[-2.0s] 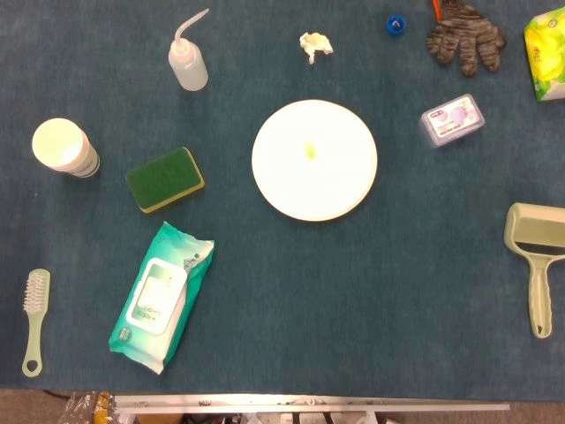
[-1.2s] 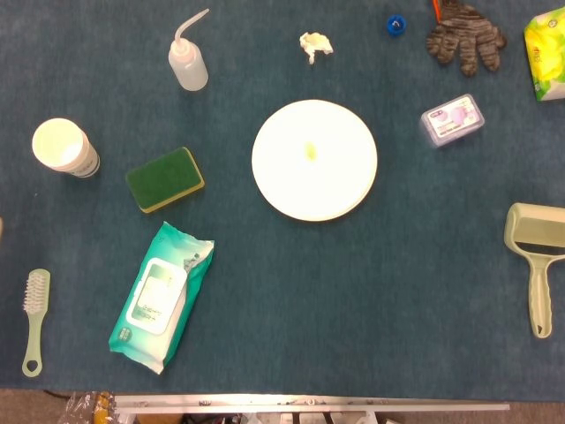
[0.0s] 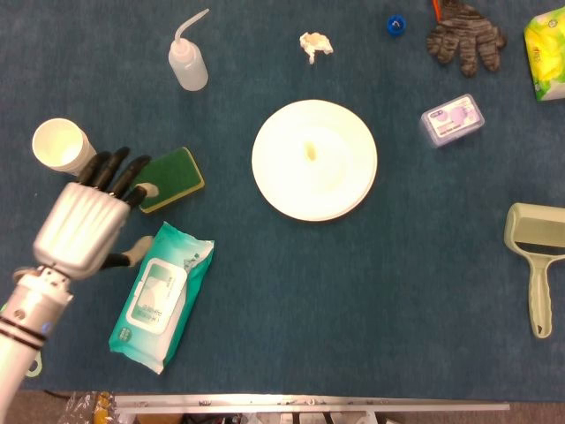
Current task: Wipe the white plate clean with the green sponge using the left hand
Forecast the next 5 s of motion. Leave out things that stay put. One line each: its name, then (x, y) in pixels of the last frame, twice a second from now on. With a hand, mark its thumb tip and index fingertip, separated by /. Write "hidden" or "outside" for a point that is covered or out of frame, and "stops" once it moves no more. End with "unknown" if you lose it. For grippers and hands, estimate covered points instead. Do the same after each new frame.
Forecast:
green and yellow sponge: (165, 180) (165, 180) (165, 180) (165, 180) (165, 180) (164, 180) (166, 181) (170, 181) (197, 163) (243, 160) (269, 151)
left robot hand: (150, 238)/(156, 192) (175, 222)/(170, 177) (182, 213)/(176, 163) (171, 211)/(173, 154) (161, 208)/(163, 152) (153, 208)/(152, 155) (160, 207)/(156, 158) (154, 203)/(168, 155) (178, 186)/(197, 136) (224, 183)/(247, 134) (253, 174)/(276, 130)

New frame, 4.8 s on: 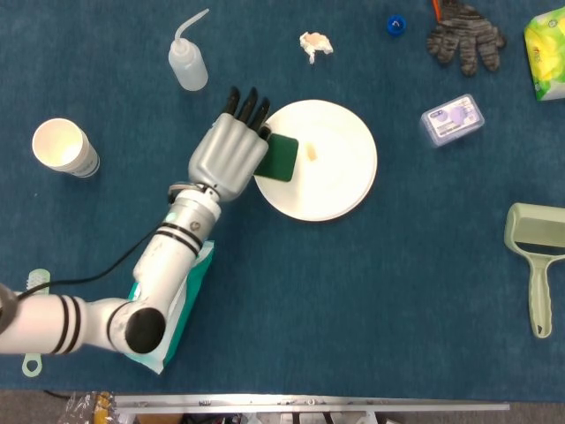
green and yellow sponge: (261, 153) (281, 148) (290, 153) (298, 155) (283, 146) (275, 141) (286, 149) (275, 142) (287, 139) (291, 144) (278, 140)
left robot hand: (245, 176)/(267, 131) (267, 170)/(290, 128) (277, 173)/(305, 132) (287, 173)/(317, 134) (273, 165)/(303, 125) (266, 160)/(295, 120) (276, 168)/(308, 130) (264, 161)/(296, 122) (274, 158)/(308, 119) (278, 164)/(312, 124) (263, 159)/(298, 119)

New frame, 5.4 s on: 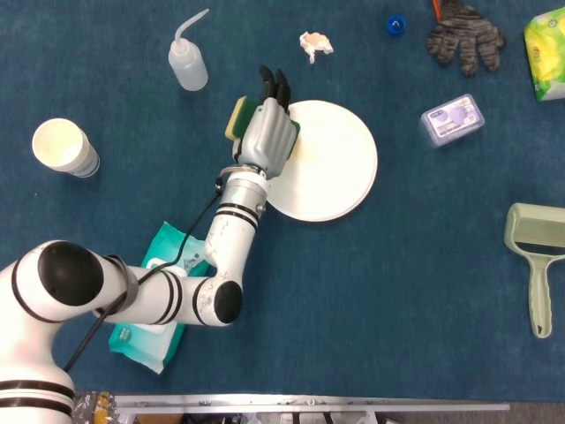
green and yellow sponge: (262, 129) (261, 124) (282, 141) (290, 142) (279, 140) (257, 132) (233, 122) (194, 131) stops
left robot hand: (248, 150)/(283, 109) (246, 146)/(281, 104) (267, 163)/(303, 122) (275, 163)/(312, 122) (263, 161)/(300, 120) (242, 154)/(278, 112) (218, 146)/(253, 103) (178, 154)/(210, 108) (173, 156)/(204, 91) (163, 153)/(192, 76) (139, 156)/(161, 81)

